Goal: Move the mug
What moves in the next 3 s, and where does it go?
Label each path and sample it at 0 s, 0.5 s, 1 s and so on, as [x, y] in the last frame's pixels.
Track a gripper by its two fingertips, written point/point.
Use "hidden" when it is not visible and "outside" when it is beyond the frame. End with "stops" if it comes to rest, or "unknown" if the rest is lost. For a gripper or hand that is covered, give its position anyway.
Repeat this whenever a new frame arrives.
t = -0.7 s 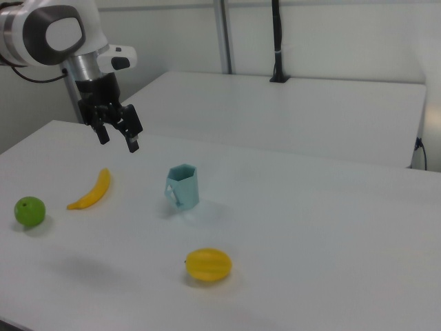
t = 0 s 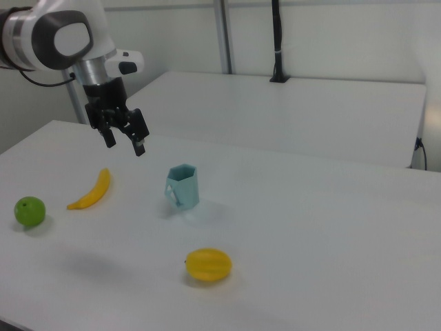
light blue mug: [182, 187] [182, 187] [183, 186] [185, 184] [187, 182] [176, 191] [152, 208]
gripper: [140, 154]/[114, 147] [166, 174]/[140, 167] [180, 199]/[158, 191] [181, 209]/[171, 205] [183, 202]/[177, 200] [170, 195]/[164, 193] [137, 222]/[131, 220]

